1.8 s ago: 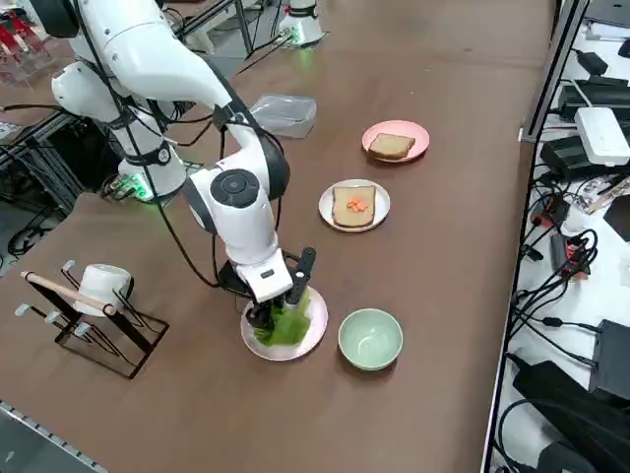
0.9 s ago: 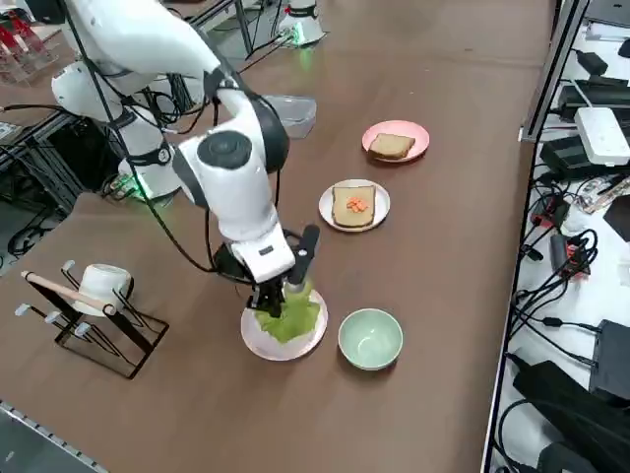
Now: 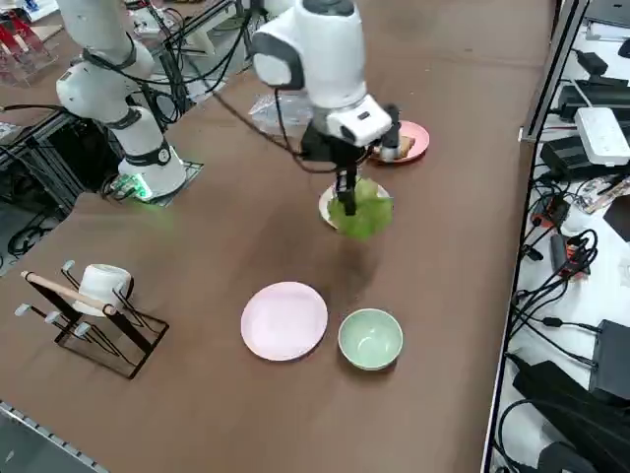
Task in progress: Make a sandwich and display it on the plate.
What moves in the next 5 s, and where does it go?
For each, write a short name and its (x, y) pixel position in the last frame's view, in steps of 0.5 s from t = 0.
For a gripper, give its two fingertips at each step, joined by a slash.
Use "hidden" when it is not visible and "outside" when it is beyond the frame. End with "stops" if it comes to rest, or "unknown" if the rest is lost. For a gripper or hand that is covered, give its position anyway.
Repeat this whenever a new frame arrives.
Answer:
green lettuce leaf: (361, 209) (364, 196) (363, 188) (355, 197) (352, 200) stops
gripper: (350, 211)/(351, 209) (366, 184)/(366, 182) (356, 185)/(357, 184) (349, 195)/(350, 193) (345, 198)/(346, 196) (346, 200)/(353, 185) (353, 181)/(364, 161) (375, 155)/(392, 130) (388, 156)/(407, 130) (384, 158)/(400, 131) (380, 165)/(395, 139)

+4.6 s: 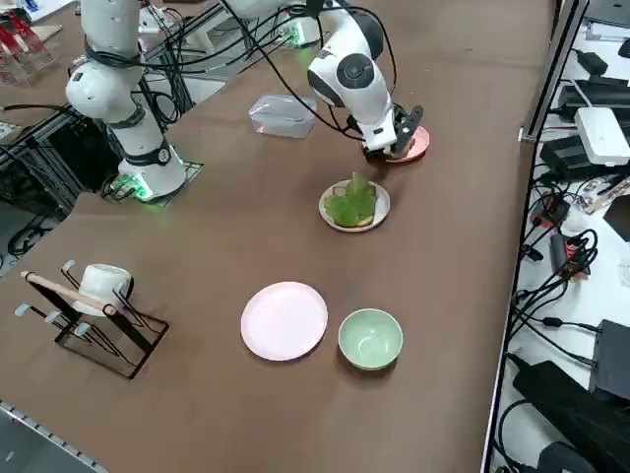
gripper: (382, 161)/(398, 134) (379, 166)/(394, 140) (378, 167)/(392, 143) (379, 166)/(389, 147) (382, 162)/(387, 152) (384, 158)/(385, 156) (386, 155)/(387, 154) (391, 147)/(392, 146) (385, 136)/(385, 135) (367, 147)/(368, 145) (351, 172)/(351, 170)

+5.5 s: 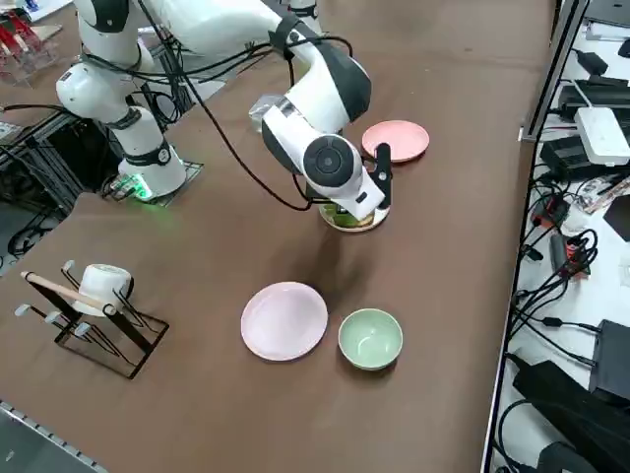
gripper: (346, 187)/(346, 185) (345, 188)/(345, 186) (349, 190)/(349, 188) (348, 195)/(348, 193) (347, 200)/(347, 191) (349, 207)/(350, 185) (356, 213)/(356, 176) (363, 209)/(365, 167) (360, 165)/(369, 126) (338, 104)/(359, 73) (311, 72)/(334, 46)

